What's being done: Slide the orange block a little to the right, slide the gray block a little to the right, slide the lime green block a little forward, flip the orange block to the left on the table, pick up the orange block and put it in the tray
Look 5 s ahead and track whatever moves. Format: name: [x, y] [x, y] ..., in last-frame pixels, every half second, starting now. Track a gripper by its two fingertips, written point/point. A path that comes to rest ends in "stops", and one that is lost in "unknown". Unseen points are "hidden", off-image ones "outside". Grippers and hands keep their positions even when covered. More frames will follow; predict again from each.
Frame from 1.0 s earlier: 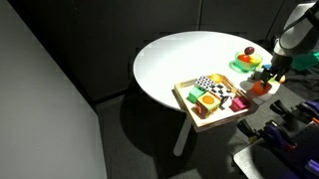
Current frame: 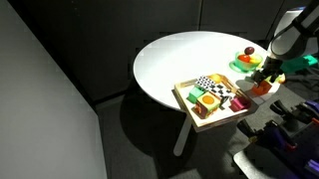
orange block: [261, 88] [259, 88] [257, 87] [253, 83] [248, 81] [239, 81] [230, 83] [224, 83] stops
gripper: [271, 82]/[256, 87] [264, 86]/[256, 88] [259, 86]/[252, 89] [257, 83]/[249, 86] [250, 78]/[242, 81] [242, 79]/[234, 82] [239, 76]/[228, 81] [242, 75]/[227, 80] [249, 75]/[233, 80] [266, 76]/[248, 81] [283, 74]/[263, 82]

